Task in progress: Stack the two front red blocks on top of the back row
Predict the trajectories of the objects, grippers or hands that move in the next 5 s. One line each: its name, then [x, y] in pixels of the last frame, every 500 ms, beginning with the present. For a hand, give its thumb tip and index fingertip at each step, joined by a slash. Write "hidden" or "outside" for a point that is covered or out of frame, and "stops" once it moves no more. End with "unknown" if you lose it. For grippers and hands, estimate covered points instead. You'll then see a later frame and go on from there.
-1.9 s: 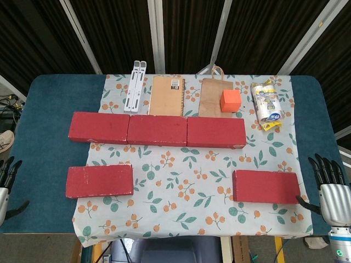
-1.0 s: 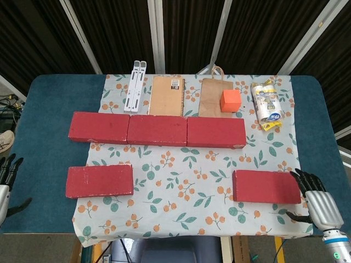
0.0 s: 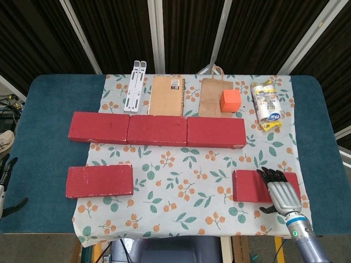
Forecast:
red block: [266, 187] [266, 187] [266, 187] [266, 186] [265, 182] [260, 164] [243, 140] [218, 122] [206, 125] [202, 125] [198, 125]
left robot hand: [27, 198]/[16, 158] [28, 198]/[17, 158] [28, 198]/[19, 158] [29, 198]/[19, 158] [28, 198]/[18, 158] [29, 197]/[19, 157] [29, 195]/[20, 155] [28, 192]/[17, 152] [29, 190]/[19, 151] stops
right robot hand: [260, 208]/[257, 170] [260, 205]/[255, 168] [260, 204]/[253, 168] [258, 203]/[251, 167] [256, 199]/[251, 164] [250, 182]/[244, 145] [234, 159]/[227, 119] [207, 138]/[202, 101] [197, 139]/[190, 106] [194, 139]/[185, 106] [190, 139]/[182, 107]

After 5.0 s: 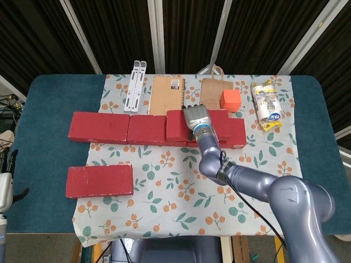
red block: [198, 125] [194, 125] [192, 126] [190, 127] stops
left robot hand: [29, 188]/[17, 150] [27, 188]/[15, 150] [26, 188]/[14, 150] [25, 188]/[13, 150] [25, 188]/[12, 150] [25, 188]/[12, 150] [24, 188]/[11, 150] [20, 188]/[2, 151] [28, 190]/[17, 150] [45, 194]/[41, 155] [69, 196]/[68, 157]
right robot hand: [190, 139]/[183, 107] [186, 139]/[179, 107] [184, 140]/[177, 108] [182, 141]/[175, 108] [182, 140]/[175, 107] [182, 140]/[175, 106] [181, 139]/[174, 105] [187, 134]/[179, 96] [253, 133]/[260, 90] [302, 174]/[321, 133] [300, 198]/[317, 158]

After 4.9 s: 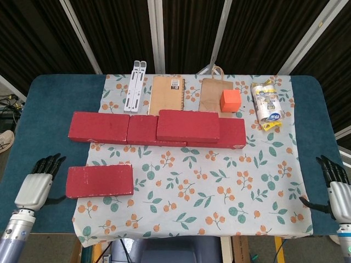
scuffed red block: [100, 181] [100, 181] [100, 181] [100, 181] [99, 180] [100, 172] [108, 147] [115, 125] [122, 119] [125, 122] [126, 123]
left robot hand: [66, 196]/[65, 157] [83, 197]/[88, 159] [98, 198]/[107, 162] [101, 198]/[110, 163] [99, 197]/[109, 162] [101, 189]/[110, 154] [107, 163]/[118, 129] [114, 139]/[126, 108] [120, 132]/[132, 102] [123, 135]/[136, 105] [124, 136]/[137, 107]
right robot hand: [300, 198]/[316, 158] [300, 197]/[317, 157] [301, 197]/[318, 157] [302, 198]/[318, 158] [301, 198]/[317, 159] [302, 198]/[319, 159] [305, 197]/[323, 159] [309, 196]/[328, 159] stops

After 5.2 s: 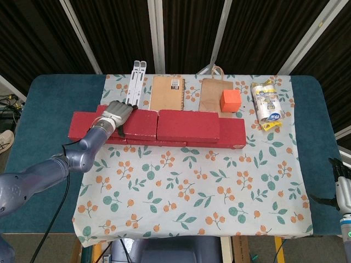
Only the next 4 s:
left robot hand: [124, 136]/[137, 107] [124, 136]/[137, 107] [125, 136]/[138, 106] [126, 137]/[138, 107] [126, 137]/[138, 106] [124, 137]/[137, 106] [122, 137]/[135, 106] [115, 138]/[128, 104] [98, 146]/[109, 107]

